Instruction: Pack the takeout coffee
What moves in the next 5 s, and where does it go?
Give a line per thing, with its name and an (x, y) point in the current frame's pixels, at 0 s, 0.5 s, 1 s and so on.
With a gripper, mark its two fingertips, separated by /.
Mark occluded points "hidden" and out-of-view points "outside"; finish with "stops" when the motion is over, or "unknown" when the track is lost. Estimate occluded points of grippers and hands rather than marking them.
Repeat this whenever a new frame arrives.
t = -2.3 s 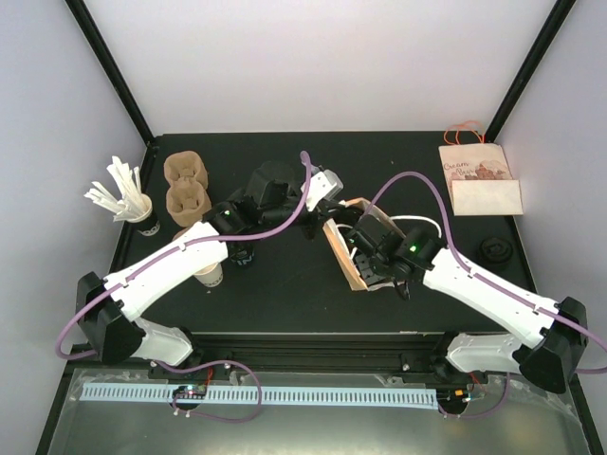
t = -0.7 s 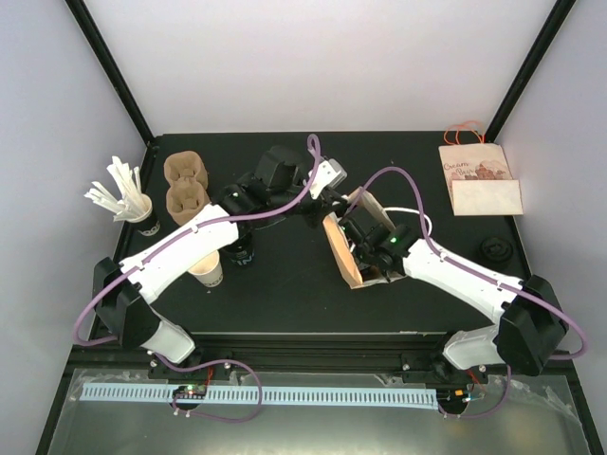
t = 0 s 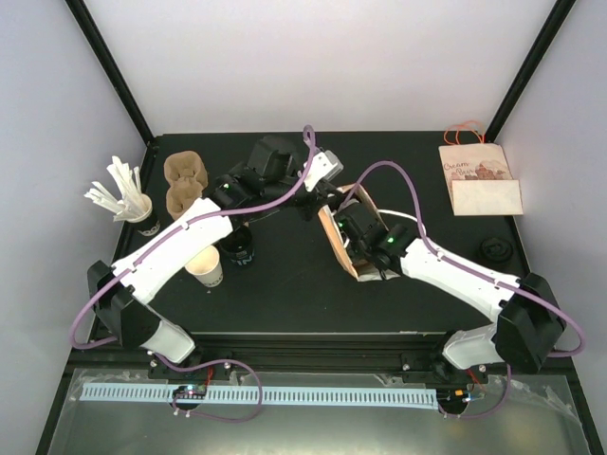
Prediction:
brown paper bag: (356, 234) (346, 226) (347, 229) (346, 229) (347, 228) (344, 228) (344, 229) (345, 229) (349, 230) (359, 233) (358, 234)
black lidded coffee cup: hidden hidden hidden hidden (338, 204) (339, 211) (339, 214) (339, 215) (340, 218) (344, 224) (342, 225)
left gripper: (340, 195)/(338, 199) (333, 196)/(331, 200) (336, 201)/(334, 205) (332, 199)/(330, 203) (328, 184)/(326, 188) (330, 178)/(328, 182) (330, 177)/(328, 181) (330, 177)/(328, 180) (331, 177)/(329, 181) (333, 179)/(331, 183) (334, 182)/(332, 186)
right gripper: (347, 233)/(360, 254) (339, 225)/(354, 223) (339, 225)/(354, 222) (338, 227)/(353, 223) (340, 235)/(356, 231) (342, 242)/(358, 236) (342, 243)/(358, 238) (341, 244)/(357, 247) (342, 244)/(358, 253) (345, 243)/(361, 254) (345, 240)/(362, 251)

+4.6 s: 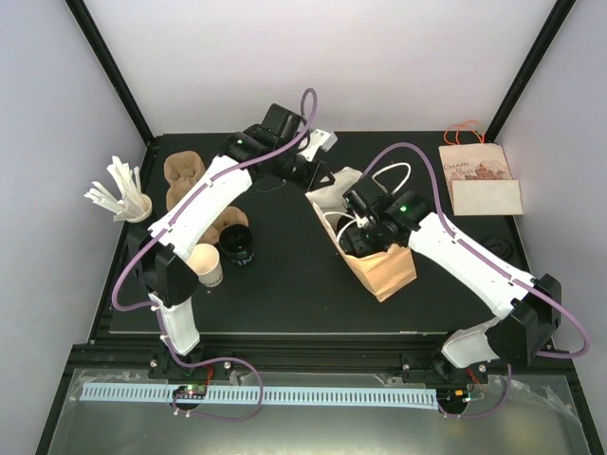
brown paper bag: (361, 234) (357, 234) (356, 238) (347, 229) (328, 206) (302, 161) stops
black lidded coffee cup: (345, 226) (340, 225) (340, 222) (331, 216) (322, 213) hidden hidden hidden hidden hidden hidden
black lidded coffee cup: hidden (362, 252) (367, 251) (361, 244) (352, 238) hidden hidden hidden hidden hidden hidden
left gripper: (334, 180)/(332, 184) (334, 183)/(332, 187) (327, 188)/(325, 191) (317, 186)/(314, 189) (300, 167)/(298, 170) (287, 125)/(286, 130) (250, 151)/(244, 178) (180, 181)/(187, 200) (140, 189)/(130, 196) (136, 187)/(129, 190) (134, 181)/(130, 183)
right gripper: (346, 243)/(362, 254) (345, 239)/(362, 250) (342, 222)/(356, 241) (345, 186)/(357, 214) (360, 155)/(371, 188) (381, 168)/(386, 198) (400, 190)/(402, 227) (381, 186)/(387, 218) (363, 186)/(370, 214) (358, 186)/(366, 214) (355, 187)/(363, 214)

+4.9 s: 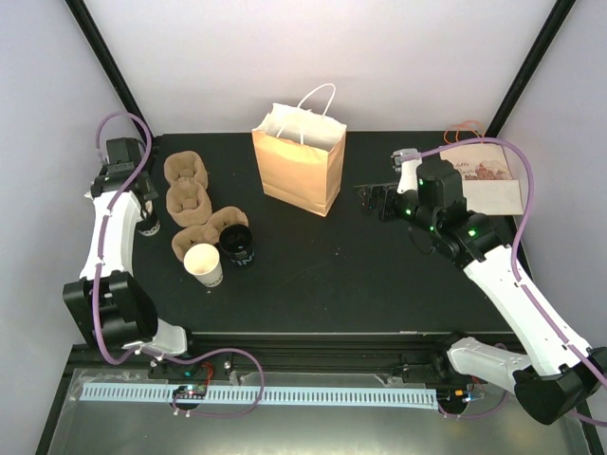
white wrapped straw: hidden (127, 169) (155, 128) (230, 113) (249, 111) (251, 117) (274, 136) stops
left gripper: (135, 184)/(131, 186) (128, 160)/(125, 163) (151, 126)/(151, 131) (198, 109)/(197, 113) (214, 102)/(212, 107) (219, 102)/(216, 108) (248, 97)/(239, 118) (208, 123)/(201, 144) (170, 160)/(171, 175) (152, 173)/(141, 178) (150, 169)/(142, 173)
right gripper: (355, 187)/(363, 214) (353, 188)/(363, 216) (355, 193)/(365, 221) (359, 199)/(369, 229) (361, 198)/(370, 228) (361, 197)/(371, 227) (362, 197)/(371, 227) (360, 198)/(369, 227) (355, 202)/(365, 230) (348, 206)/(359, 230) (347, 207)/(359, 231)

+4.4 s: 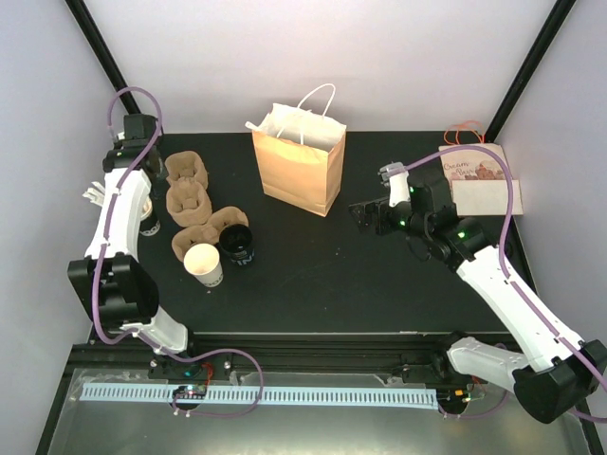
white wrapped straw: hidden hidden hidden (155, 166) (184, 115) (236, 108) (251, 110) (264, 120) (278, 137) stops
left gripper: (152, 173)/(140, 179) (150, 170)/(141, 174) (148, 166)/(142, 169) (150, 155)/(146, 157) (164, 111)/(163, 116) (211, 99)/(210, 104) (227, 99)/(225, 104) (237, 102)/(233, 113) (242, 110)/(233, 134) (230, 179)/(227, 198) (223, 205)/(221, 226)
right gripper: (348, 206)/(359, 230) (347, 207)/(359, 231) (346, 208)/(359, 232) (345, 209)/(359, 233) (347, 208)/(360, 234) (350, 207)/(362, 233) (352, 206)/(365, 233) (353, 205)/(365, 233) (355, 204)/(366, 232) (357, 201)/(366, 232) (367, 193)/(371, 226)

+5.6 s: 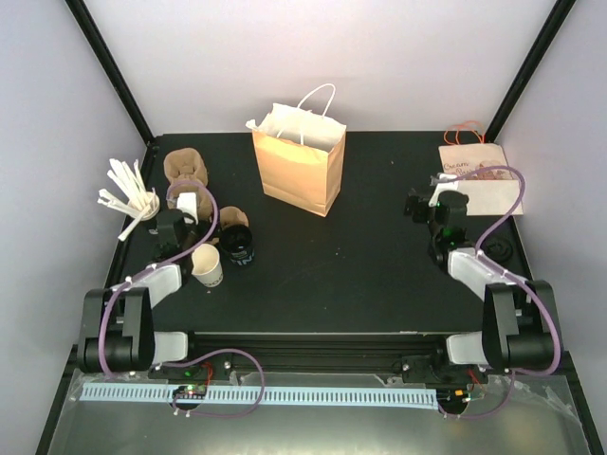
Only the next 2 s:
left gripper: (214, 218)/(212, 231) (221, 214)/(219, 231) (226, 221)/(224, 240) stops
right gripper: (411, 189)/(406, 214) (417, 191)/(412, 219) (414, 210)/(412, 238) stops

